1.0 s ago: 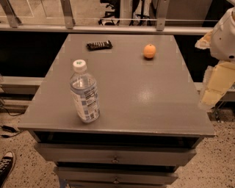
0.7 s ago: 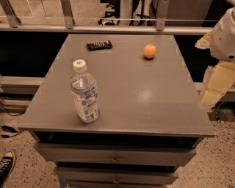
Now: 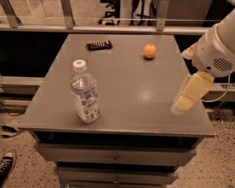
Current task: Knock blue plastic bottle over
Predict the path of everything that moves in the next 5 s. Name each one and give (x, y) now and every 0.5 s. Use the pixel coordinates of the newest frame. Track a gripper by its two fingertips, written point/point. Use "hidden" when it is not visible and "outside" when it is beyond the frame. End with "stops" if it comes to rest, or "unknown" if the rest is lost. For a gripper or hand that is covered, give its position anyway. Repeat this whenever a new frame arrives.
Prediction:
clear plastic bottle with blue label: (85, 94) (85, 94) (85, 94) (85, 94) (85, 94) (85, 94) (85, 93) (84, 85) (77, 78) (69, 74) (69, 79)
robot gripper: (176, 111)/(183, 55) (142, 112)/(164, 62) (127, 113)/(154, 66) (102, 117)/(134, 72) (78, 118)/(117, 76) (63, 116)/(109, 78) (60, 109)/(111, 76) (71, 96)/(119, 70) (83, 86)/(129, 64) (90, 83)/(135, 62) (94, 81)/(139, 60)

